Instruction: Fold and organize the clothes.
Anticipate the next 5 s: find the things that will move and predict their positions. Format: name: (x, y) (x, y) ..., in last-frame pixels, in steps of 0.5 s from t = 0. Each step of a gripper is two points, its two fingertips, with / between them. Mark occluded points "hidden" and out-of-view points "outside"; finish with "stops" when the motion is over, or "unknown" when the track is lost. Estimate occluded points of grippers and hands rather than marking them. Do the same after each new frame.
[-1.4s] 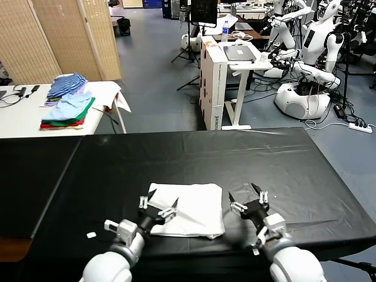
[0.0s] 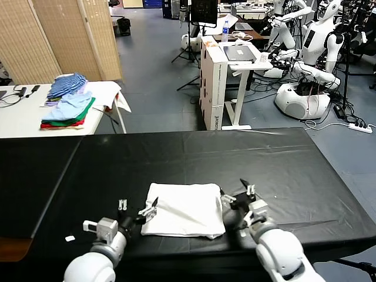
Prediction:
white T-shirt with pink print: (185, 210) (186, 210) (188, 210) (189, 210) (156, 199) (123, 187) (113, 185) (138, 196) (169, 190) (182, 192) (186, 193)
robot's left gripper: (137, 191)/(161, 197) (140, 193)/(163, 195) (144, 206)/(165, 207) (159, 208)/(169, 208) (149, 190)/(152, 190) (86, 149)/(90, 151) (140, 190)/(143, 192) (165, 197)/(168, 198) (193, 180)/(196, 181) (212, 185)/(215, 186) (212, 188)/(234, 194)
robot's right gripper: (240, 177)/(218, 185) (271, 162)/(244, 167) (281, 163)/(252, 167) (282, 166)/(254, 170) (283, 169)/(254, 172) (283, 170)/(255, 173) (288, 172)/(259, 173) (285, 174)/(256, 175) (288, 179)/(259, 180) (286, 182)/(258, 182) (286, 182)/(258, 182)

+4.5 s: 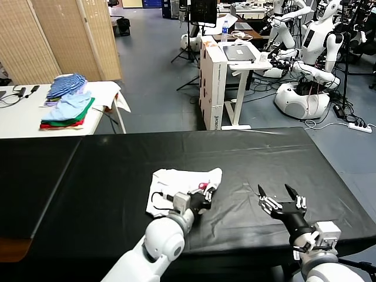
robot's left gripper: (212, 185)/(215, 186) (212, 188)/(234, 194) (170, 167)/(193, 179) (145, 193)/(167, 207) (145, 197)/(167, 210) (144, 198)/(165, 210) (143, 200)/(165, 213) (139, 180)/(165, 187) (119, 180)/(147, 184) (103, 200)/(131, 202) (103, 203)/(131, 204)
robot's right gripper: (286, 182)/(258, 182) (286, 182)/(258, 182) (266, 183)/(240, 192) (237, 204)/(215, 217) (235, 205)/(213, 218) (242, 202)/(220, 213) (247, 203)/(224, 213) (259, 192)/(233, 198) (278, 183)/(250, 185) (278, 200)/(251, 202) (276, 203)/(249, 205)

